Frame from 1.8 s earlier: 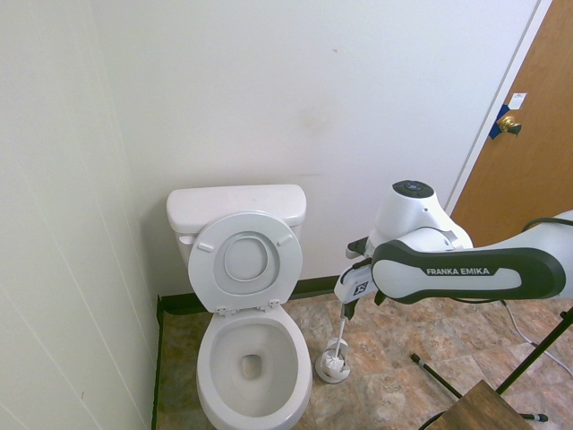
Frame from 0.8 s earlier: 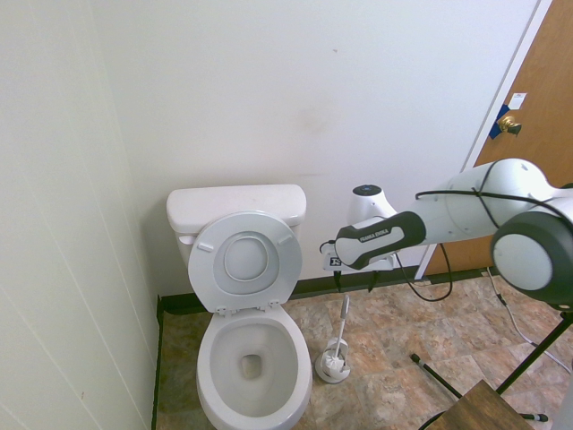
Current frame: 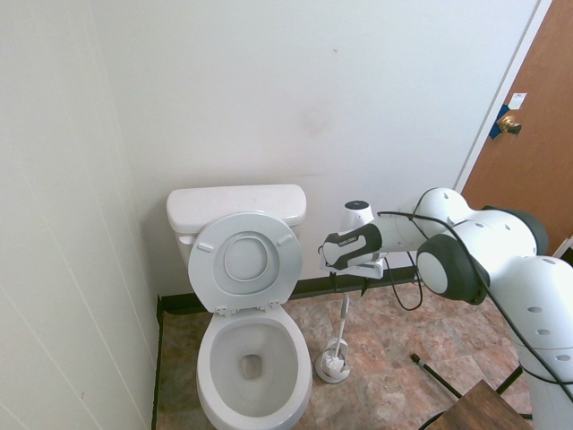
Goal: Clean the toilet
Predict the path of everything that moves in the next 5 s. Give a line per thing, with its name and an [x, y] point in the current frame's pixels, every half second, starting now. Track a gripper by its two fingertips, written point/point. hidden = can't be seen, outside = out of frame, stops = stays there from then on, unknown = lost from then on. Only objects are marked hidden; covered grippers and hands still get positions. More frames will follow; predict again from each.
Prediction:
white toilet brush: [338, 339] [338, 339] [338, 339] [338, 339] [338, 339] [339, 339] [339, 339] [341, 339] [344, 342] [349, 344] [357, 331]
robot gripper: [336, 293]/[362, 297] [332, 301]/[357, 305] [331, 305]/[355, 309] [331, 309]/[353, 313] [332, 310]/[352, 313] [336, 310]/[350, 312] [340, 310]/[348, 311] [344, 312]/[349, 314] [349, 320]/[354, 321] [354, 326]/[360, 328] [365, 312]/[370, 314]

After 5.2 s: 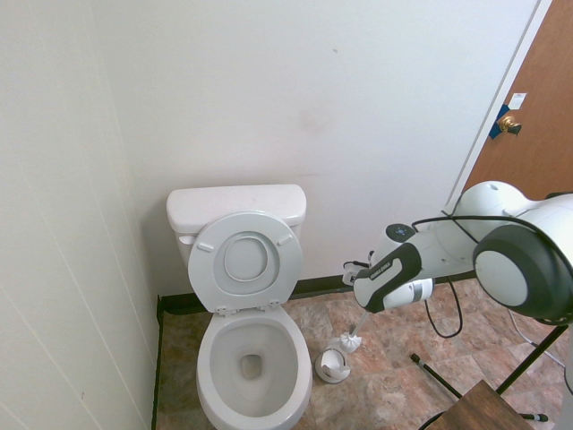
white toilet brush: [361, 322] [346, 306] [309, 310] [278, 328] [259, 328] [248, 336] [244, 346] [244, 356] [244, 366] [250, 359] [258, 346]
robot gripper: [370, 303]/[375, 305] [353, 287]/[359, 288] [316, 289]/[322, 291] [281, 312]/[288, 314] [257, 314]/[263, 314] [245, 322]/[251, 323] [240, 334]/[247, 335] [239, 347]/[246, 347] [238, 359]/[245, 360] [246, 352]/[252, 353] [256, 337]/[262, 338]

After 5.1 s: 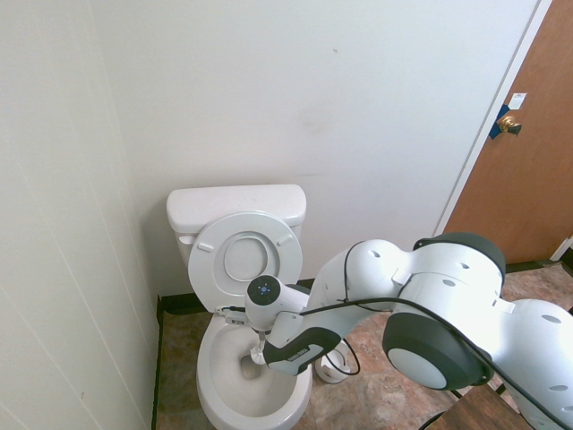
white toilet brush: [261, 342] [239, 349] [249, 353] [278, 344] [313, 318] [349, 288] [364, 298] [364, 309] [354, 320] [349, 328] [347, 334]
robot gripper: [259, 333]/[265, 334] [233, 341]/[239, 342] [244, 346]/[250, 347] [277, 334]/[284, 336] [318, 305]/[326, 307] [361, 271]/[370, 274] [374, 278]/[382, 281] [372, 288]/[379, 290] [360, 298]/[367, 299] [354, 304]/[361, 306] [352, 309]/[357, 311]

